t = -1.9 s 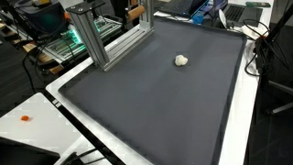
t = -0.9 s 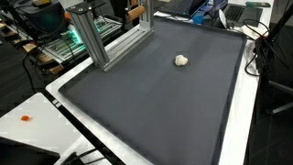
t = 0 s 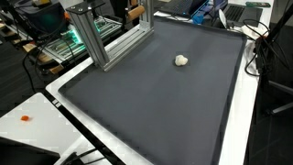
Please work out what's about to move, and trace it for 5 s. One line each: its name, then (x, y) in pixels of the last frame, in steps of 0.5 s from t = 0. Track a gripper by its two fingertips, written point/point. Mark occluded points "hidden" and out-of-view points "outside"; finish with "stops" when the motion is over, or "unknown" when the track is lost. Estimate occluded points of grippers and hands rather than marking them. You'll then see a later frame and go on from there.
wooden roller: (135, 10) (135, 10) (135, 10) (135, 10) (135, 10) (137, 9) (140, 8) (151, 7) (167, 8) (177, 9) (179, 13)

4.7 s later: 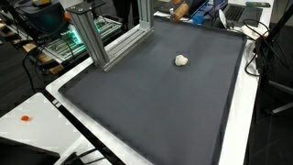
wooden roller: (179, 9) (180, 16) (182, 29) (183, 38) (184, 44) (184, 49) (184, 52) (182, 52) (179, 51) (173, 51) (172, 51)
gripper: outside outside (176, 7)/(183, 2) (180, 17)/(186, 12) (180, 28)/(186, 22) (180, 32)/(186, 26) (181, 33)/(187, 28) (179, 33)/(184, 28) (176, 33)/(182, 28) (173, 33)/(178, 28) (169, 34)/(175, 29)

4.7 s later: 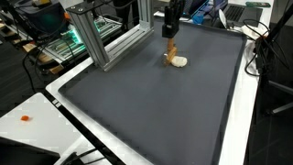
wooden roller: (171, 51) (172, 50) (174, 49) (174, 49) (176, 51) (178, 53) (179, 55) (178, 53) (177, 51) stops
gripper: (170, 33)/(175, 28) (171, 33)/(177, 28) (172, 29)/(183, 26) (171, 30)/(183, 27) (171, 32)/(183, 30) (173, 35)/(186, 32) (174, 36)/(188, 34) (174, 34)/(186, 32) (173, 32)/(185, 30) stops

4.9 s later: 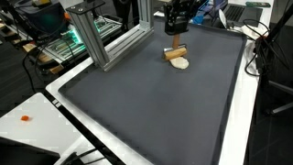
wooden roller: (175, 49) (179, 50) (183, 51) (187, 52) (190, 51) (189, 49) (183, 52) (182, 53) (183, 53) stops
gripper: (172, 31)/(184, 29) (175, 32)/(185, 29) (180, 33)/(189, 29) (185, 34)/(191, 29) (188, 33)/(193, 26) (189, 30)/(190, 23) (185, 34)/(183, 27) (184, 36)/(180, 29) (185, 36)/(180, 29) (186, 35)/(182, 29) (187, 34)/(183, 28)

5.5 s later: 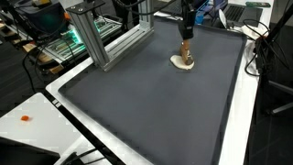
wooden roller: (186, 52) (190, 47) (184, 33) (177, 23) (164, 21) (151, 16) (148, 11) (146, 6) (142, 3) (140, 2) (138, 5)
gripper: (188, 34)/(185, 28) (191, 28)/(189, 22) (183, 10)/(185, 4) outside outside outside outside outside outside outside outside

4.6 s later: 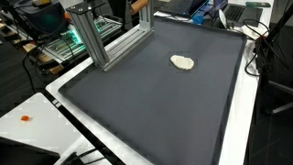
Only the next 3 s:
wooden roller: (140, 2) (138, 6) (137, 10) stops

